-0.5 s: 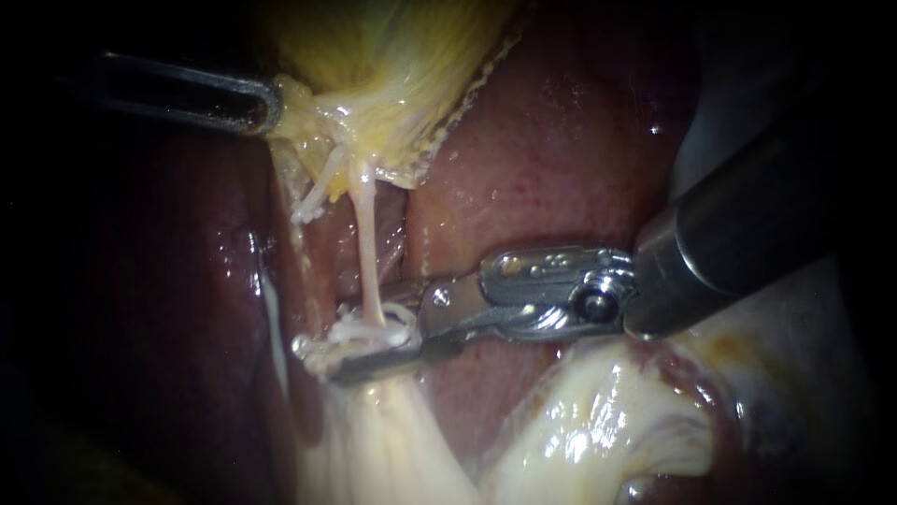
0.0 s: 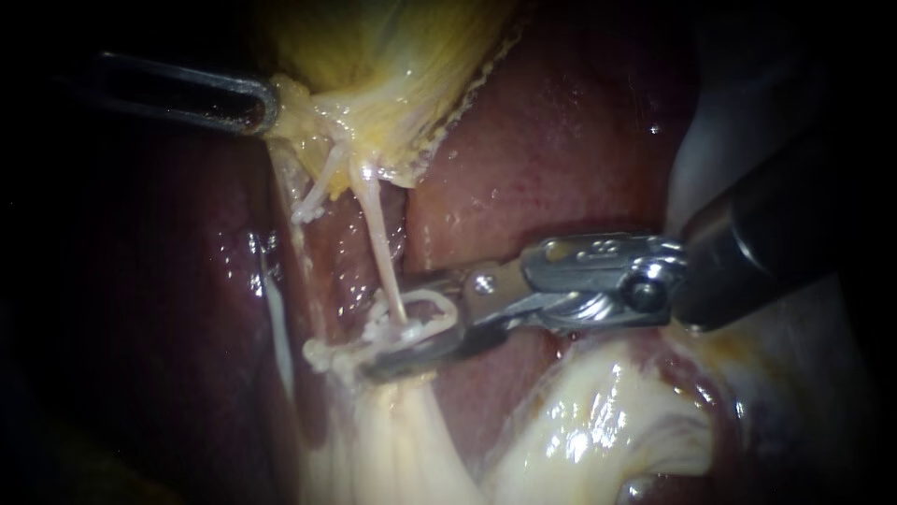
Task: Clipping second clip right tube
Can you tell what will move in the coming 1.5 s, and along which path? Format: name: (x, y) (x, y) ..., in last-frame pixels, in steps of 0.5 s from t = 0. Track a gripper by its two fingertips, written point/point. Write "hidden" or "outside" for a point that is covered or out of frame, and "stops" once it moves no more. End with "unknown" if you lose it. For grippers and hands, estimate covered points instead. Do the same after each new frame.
white surgical clip: (412, 318) (429, 293) (402, 315) (381, 332)
thin pink tube: (383, 251) (380, 250) (370, 252) (363, 254)
right gripper: (363, 373)/(376, 297) (369, 339)/(388, 268) (340, 363)/(359, 296) (317, 382)/(335, 318)

